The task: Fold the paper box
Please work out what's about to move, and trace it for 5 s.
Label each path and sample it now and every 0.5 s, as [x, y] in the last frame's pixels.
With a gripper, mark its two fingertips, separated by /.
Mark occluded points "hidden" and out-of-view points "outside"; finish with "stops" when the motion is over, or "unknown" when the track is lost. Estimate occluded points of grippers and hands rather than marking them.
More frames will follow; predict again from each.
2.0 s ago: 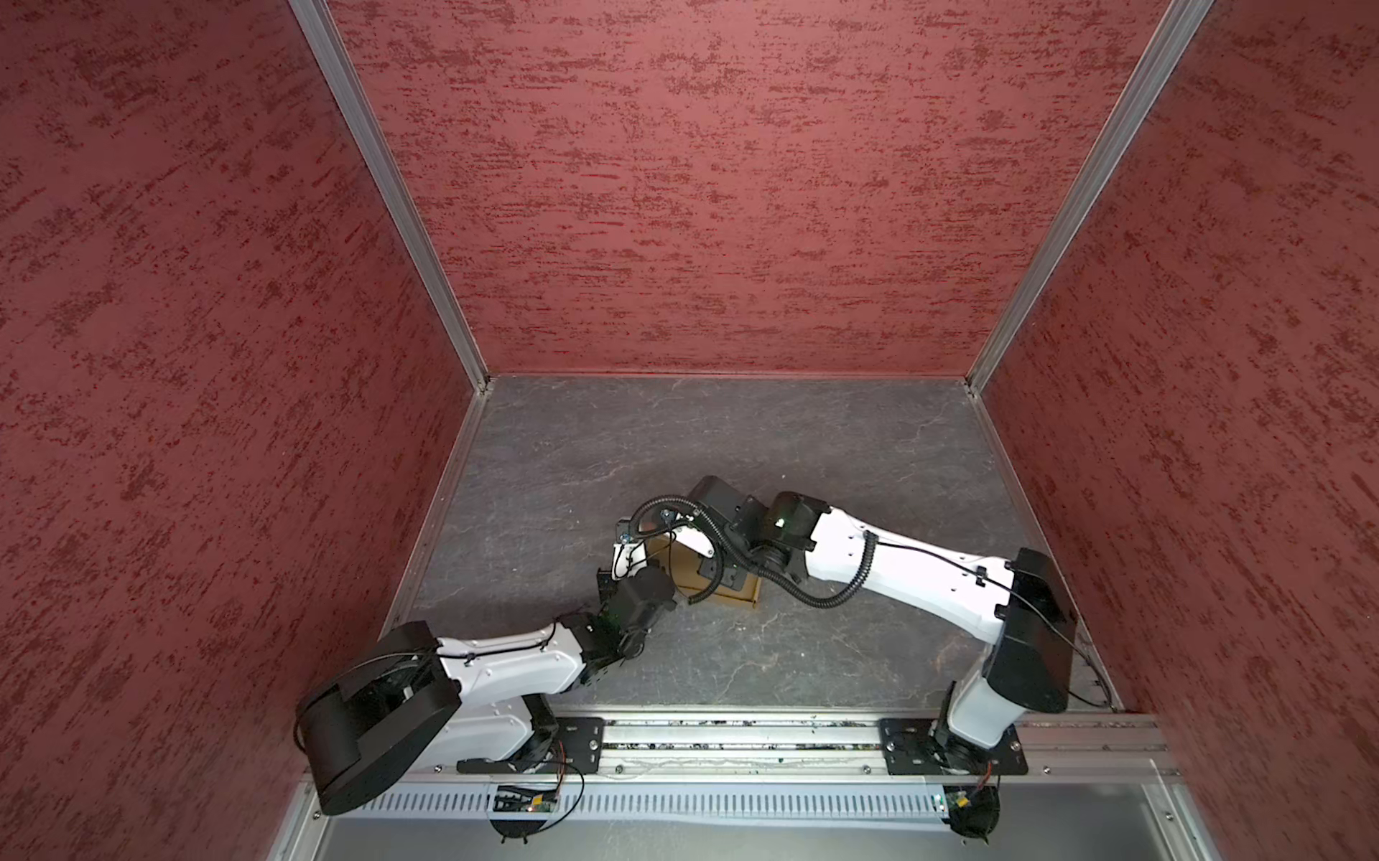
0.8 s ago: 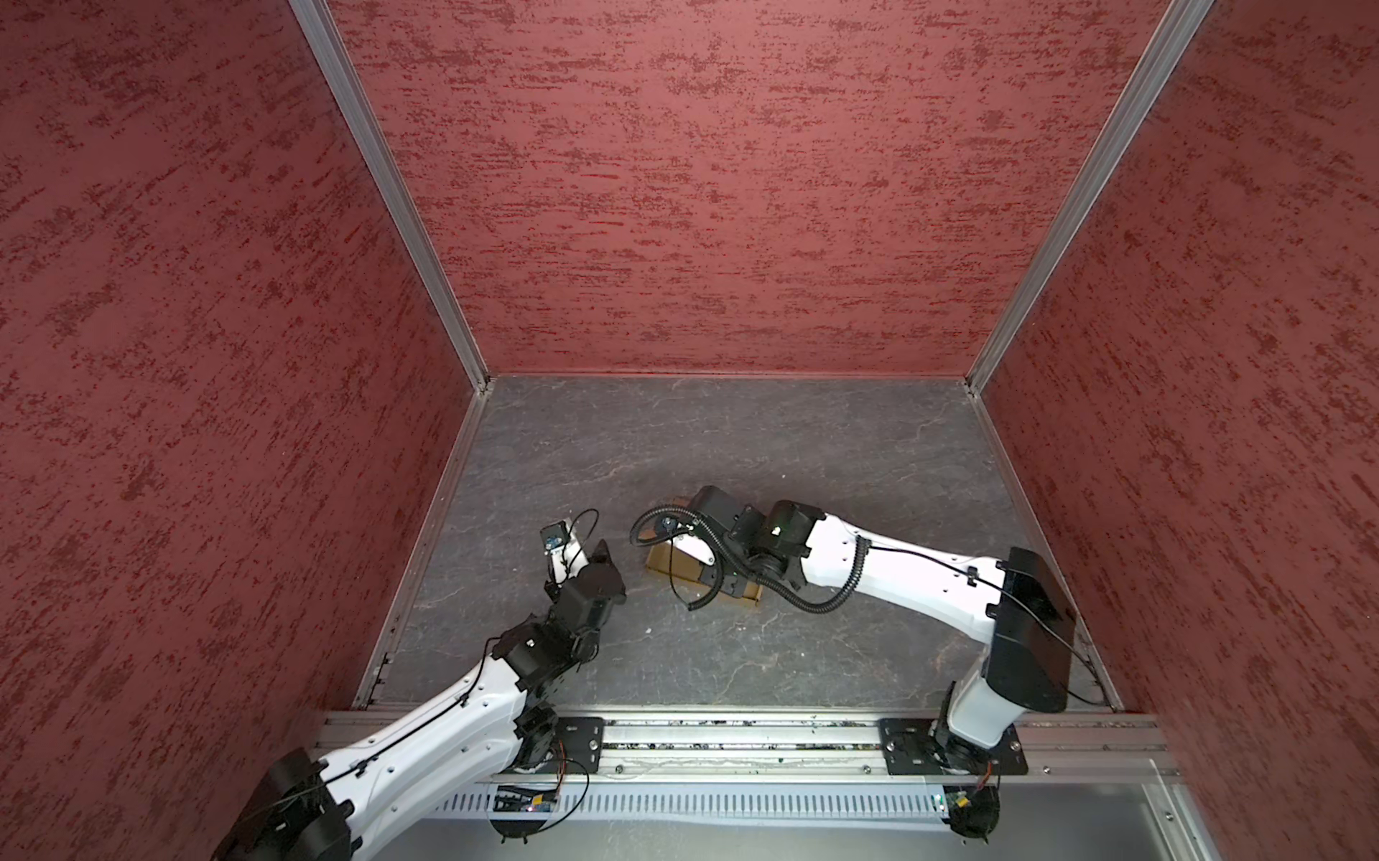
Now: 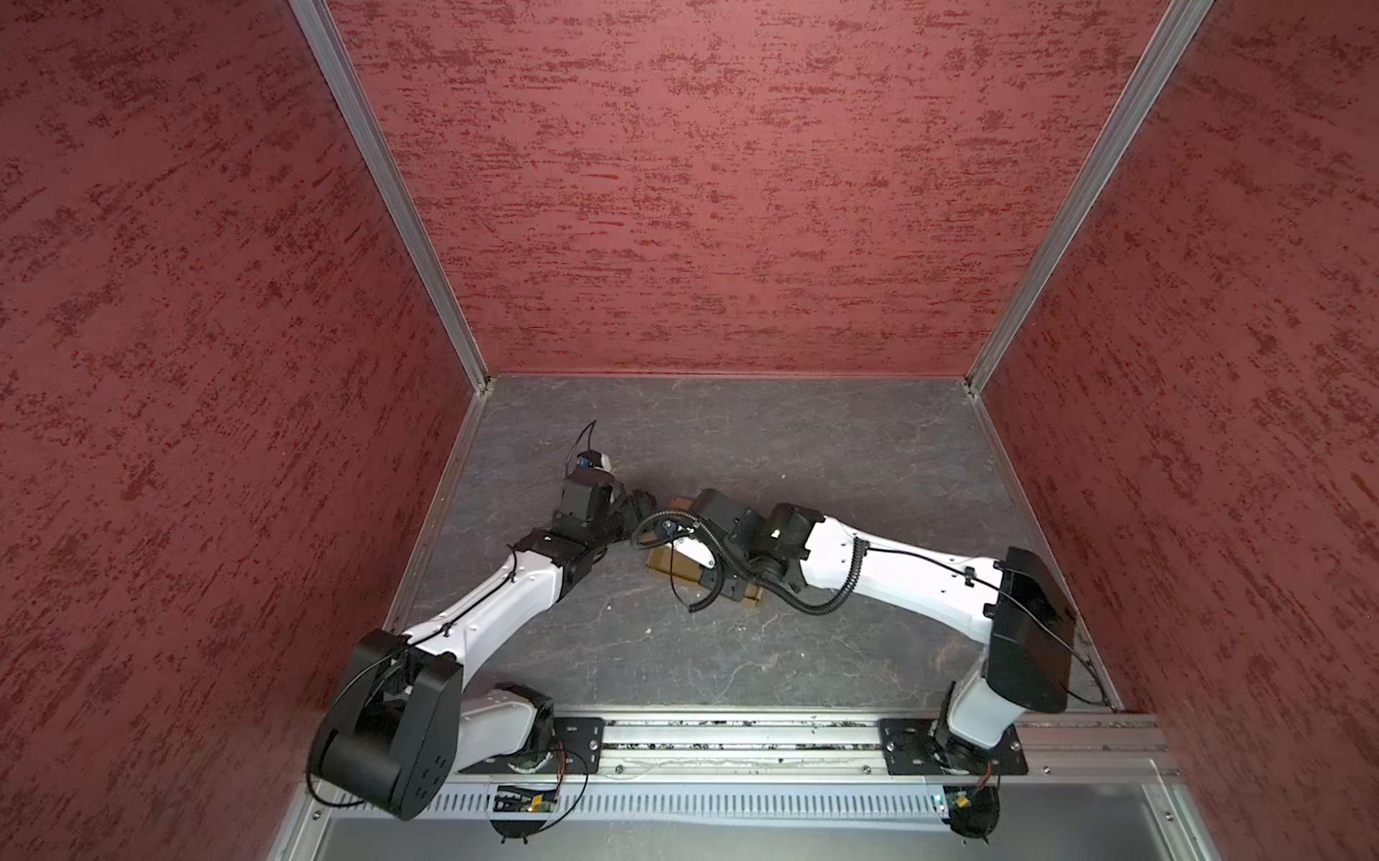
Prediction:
robot's left gripper: [612, 512]/[653, 500] [623, 523]/[665, 514] [625, 542]/[666, 535] [637, 539]/[668, 534] [628, 539]/[658, 534] [623, 536]/[643, 532] [631, 534]/[650, 529] [643, 541]/[657, 538] [644, 530]/[660, 527] stops
robot's right gripper: [710, 566]/[713, 560] [711, 571]/[714, 563] [715, 580]/[724, 560] [750, 555]/[768, 541] [782, 530]/[795, 530] stops

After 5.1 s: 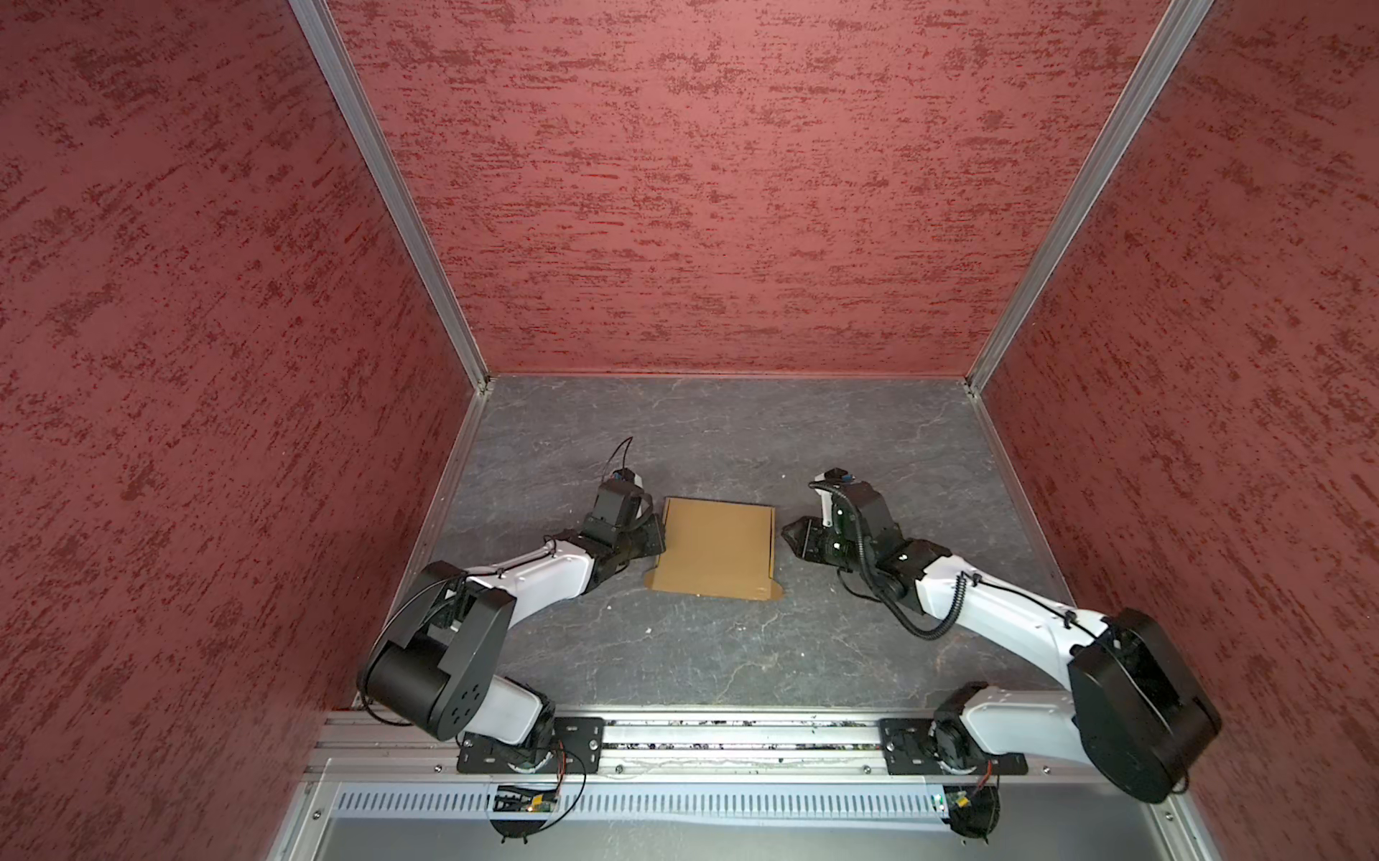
brown cardboard box: [715, 549] [713, 547] [711, 545] [708, 543] [706, 541] [705, 540] [705, 539] [706, 535] [708, 528] stops
robot's right gripper: [783, 530]/[796, 533] [769, 530]/[793, 537] [758, 534]/[782, 544] [750, 539]/[773, 551] [742, 538]/[763, 552] [744, 537]/[765, 552] [742, 534]/[762, 549] [734, 525]/[752, 540] [728, 513]/[743, 527] [724, 509]/[737, 523] [725, 511]/[734, 521]

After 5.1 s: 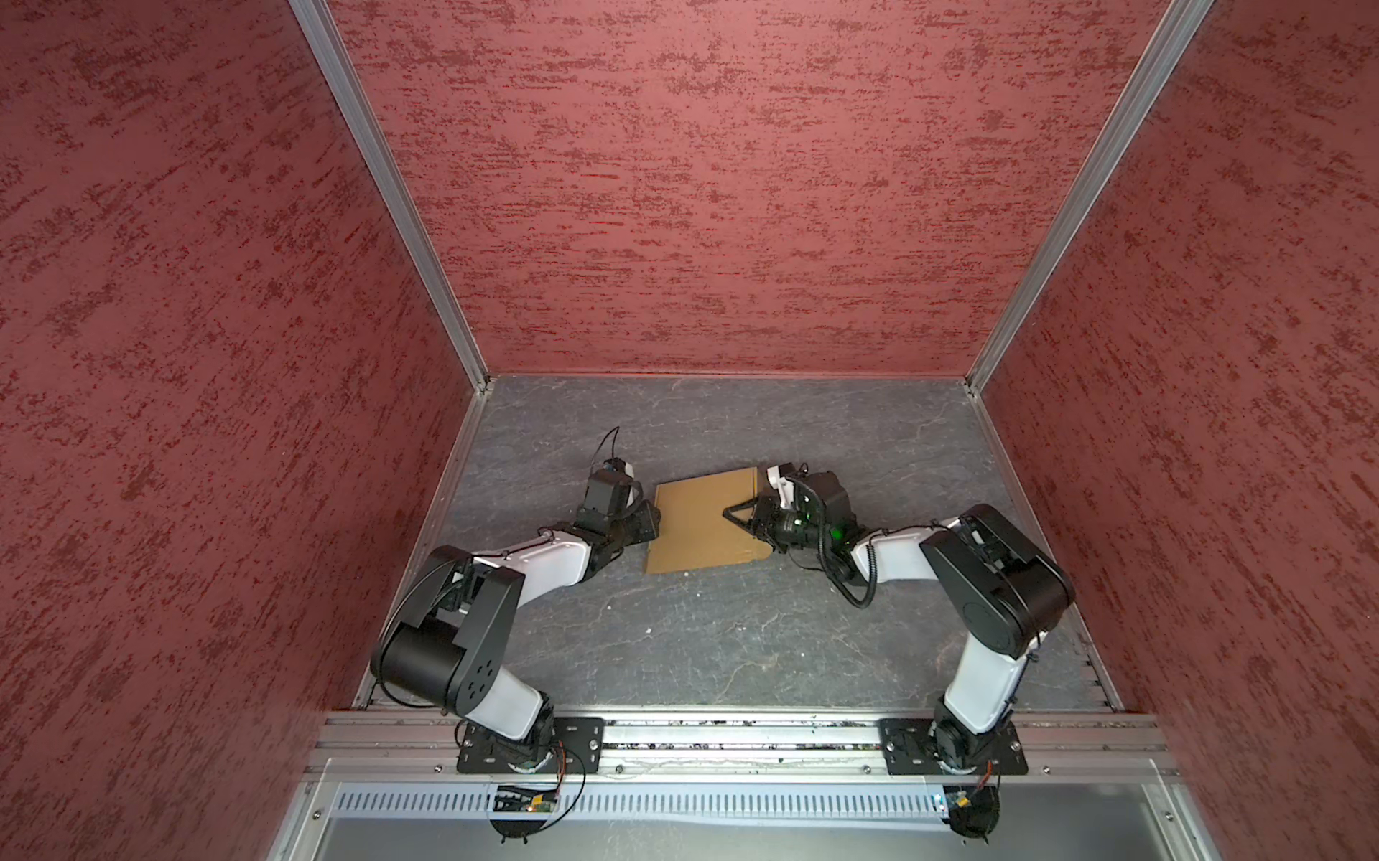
brown cardboard box: [707, 521] [707, 519] [713, 482] [722, 453] [724, 443] [726, 429] [729, 427] [733, 421] [734, 418] [733, 418] [722, 413]
robot's left gripper: [644, 518]/[659, 514] [617, 483]/[651, 473] [624, 477]/[652, 457] [668, 439]/[685, 427] [684, 428]/[694, 419] [695, 427]/[700, 420] [701, 427]/[704, 420] [706, 421]/[708, 415] [707, 416]/[708, 411] [706, 414]/[708, 409] [694, 409]/[695, 404]
robot's right gripper: [725, 511]/[734, 520] [725, 508]/[733, 517] [735, 470]/[743, 476] [745, 443]/[749, 449] [750, 431]/[752, 438] [755, 414]/[757, 420] [758, 414]/[760, 420] [760, 409]/[761, 414] [762, 406]/[763, 411] [761, 403]/[763, 413] [778, 403]/[779, 416]

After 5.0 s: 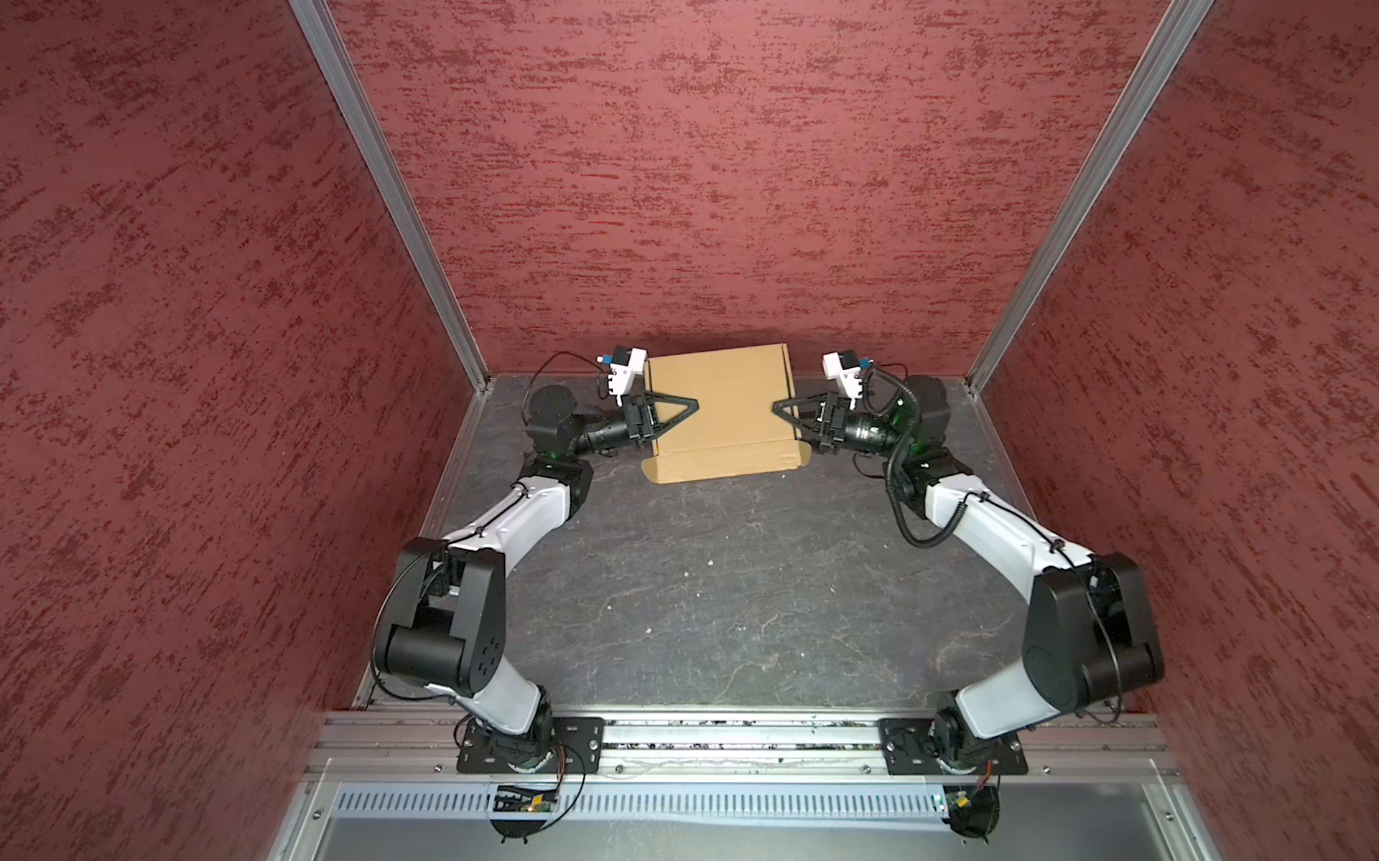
brown cardboard box: [722, 413] [698, 401] [694, 417] [702, 469] [705, 489] [702, 487] [702, 493] [708, 500] [718, 501] stops
robot's left gripper: [694, 409]/[695, 404] [667, 398]/[669, 386] [664, 425]/[668, 407] [668, 472]/[672, 450] [667, 493]/[670, 471] [668, 501]/[672, 478] [667, 515]/[671, 493] [676, 514]/[681, 492] [686, 514]/[690, 493] [688, 511]/[692, 489] [698, 513]/[702, 490]
robot's right gripper: [778, 403]/[779, 416] [808, 395]/[820, 393] [813, 390]/[850, 378] [814, 418]/[846, 394] [807, 479]/[829, 448] [807, 489]/[827, 453] [793, 519]/[803, 474] [772, 538]/[775, 486] [758, 535]/[759, 482] stops

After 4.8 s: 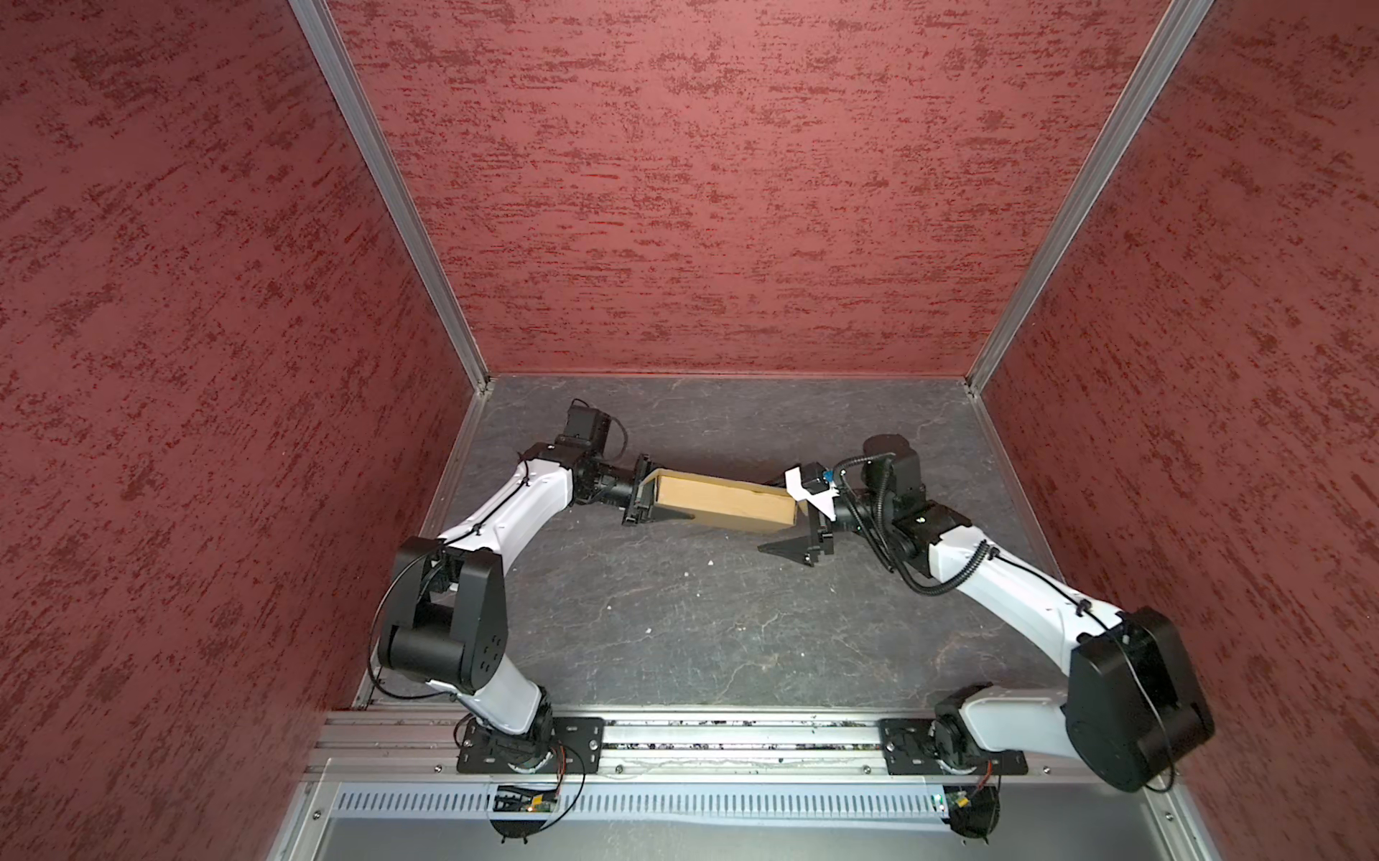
brown cardboard box: [724, 502] [732, 496] [738, 492] [741, 492] [745, 485] [748, 482] [748, 484] [748, 483] [746, 484] [743, 487] [735, 495]
robot's left gripper: [693, 515]/[698, 492] [702, 511]/[706, 488] [707, 507]/[711, 484] [708, 508]/[712, 485] [716, 496]/[720, 474] [719, 494]/[722, 472] [719, 494]/[721, 472] [718, 494]/[721, 471] [711, 492]/[714, 458] [653, 487]/[650, 450] [586, 465]/[590, 428]
robot's right gripper: [758, 546]/[755, 492] [757, 542]/[754, 488] [757, 523]/[758, 484] [761, 516]/[763, 485] [765, 506]/[769, 477] [767, 502]/[771, 477] [767, 501]/[771, 477] [768, 501]/[772, 476] [769, 499]/[773, 476] [764, 500]/[769, 477] [754, 504]/[759, 485]

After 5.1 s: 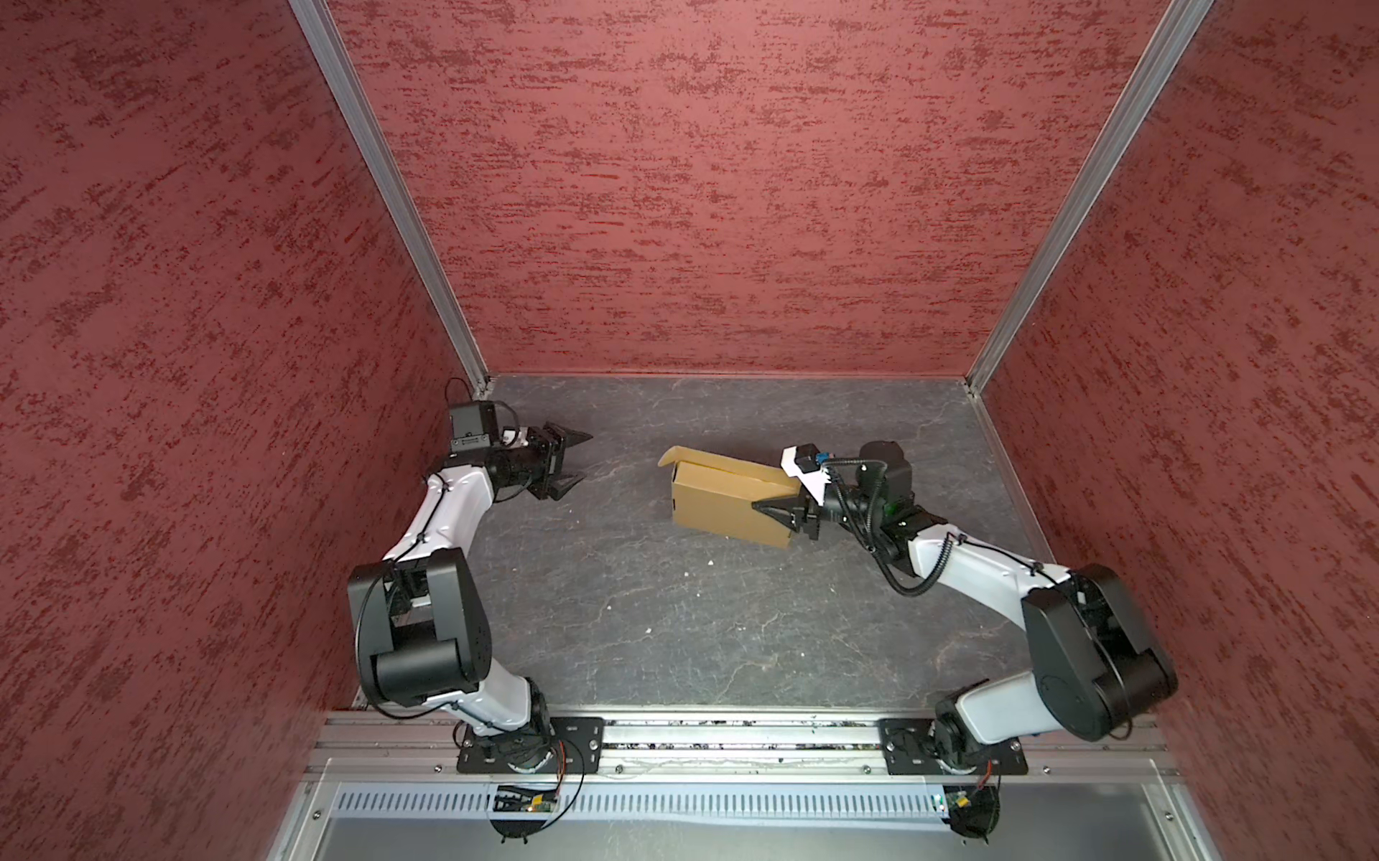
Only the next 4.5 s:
brown cardboard box: [733, 497] [724, 493] [724, 502] [722, 511] [722, 514] [721, 519] stops
robot's left gripper: [583, 472]/[590, 437] [594, 446]/[604, 428] [628, 433]/[639, 426] [626, 436]/[640, 433] [637, 461]/[653, 461] [639, 469]/[656, 469] [639, 481]/[657, 481] [645, 486]/[661, 486] [657, 491]/[666, 491] [662, 496]/[667, 496]
robot's right gripper: [752, 503]/[757, 485] [744, 497]/[747, 479] [744, 505]/[747, 486] [743, 514]/[745, 496] [742, 514]/[744, 495] [739, 524]/[742, 505] stops

